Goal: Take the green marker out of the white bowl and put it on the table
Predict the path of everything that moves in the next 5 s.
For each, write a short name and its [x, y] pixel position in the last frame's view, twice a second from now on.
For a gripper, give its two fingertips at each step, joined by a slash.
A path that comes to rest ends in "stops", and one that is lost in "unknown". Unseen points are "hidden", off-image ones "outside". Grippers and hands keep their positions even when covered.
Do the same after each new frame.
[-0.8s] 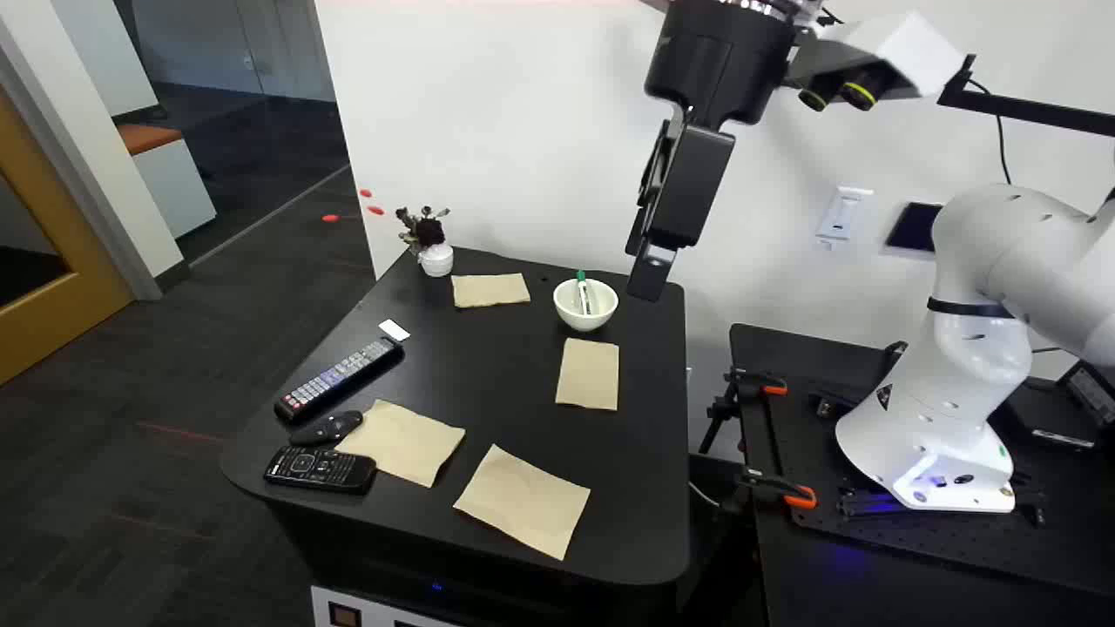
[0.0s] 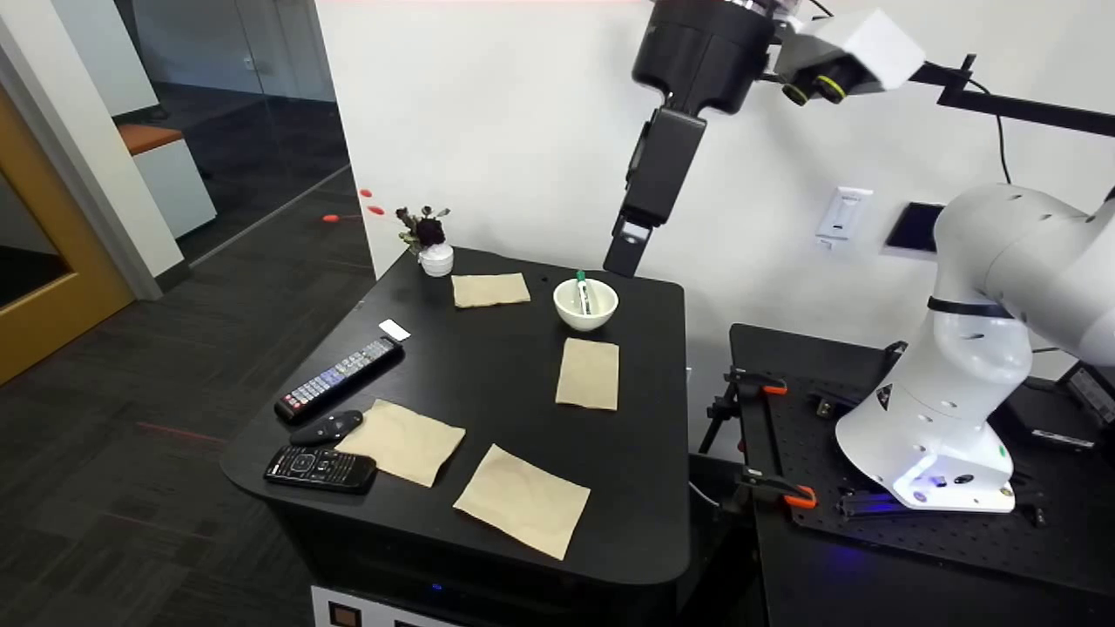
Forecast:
gripper: [619, 238]/[616, 269] [603, 184]/[572, 194] [626, 182]/[585, 189] [654, 191]/[610, 198] [624, 211]/[581, 213] [608, 230]/[566, 232] [612, 248]/[571, 252] [614, 262]/[574, 268] [612, 275]/[573, 282] [599, 286]/[573, 291] [598, 285]/[571, 291]

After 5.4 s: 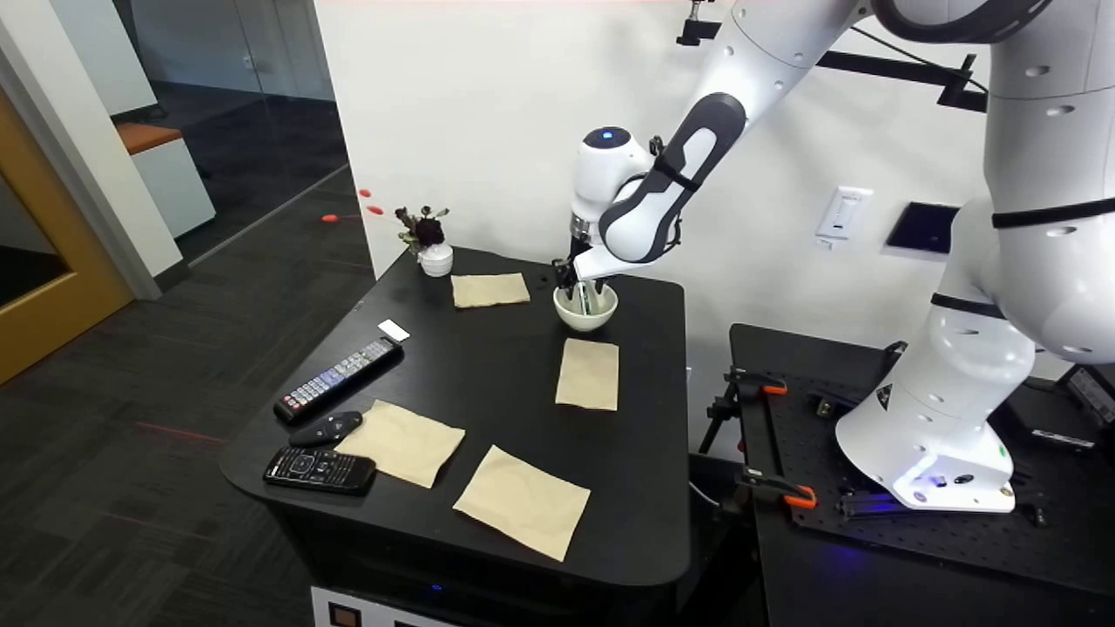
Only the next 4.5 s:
green marker: [584, 293] [584, 293] [574, 277] [563, 261] [540, 275] [525, 315] [509, 341] [489, 350] [483, 357] [483, 357]
gripper: [597, 289]/[571, 295] [592, 295]/[573, 300] [584, 292]/[576, 294] [569, 254]/[561, 256] [540, 265]/[531, 268] [528, 313]/[520, 317] [510, 331]/[501, 335] [490, 338]/[481, 342] [495, 334]/[464, 346] [499, 330]/[457, 348]

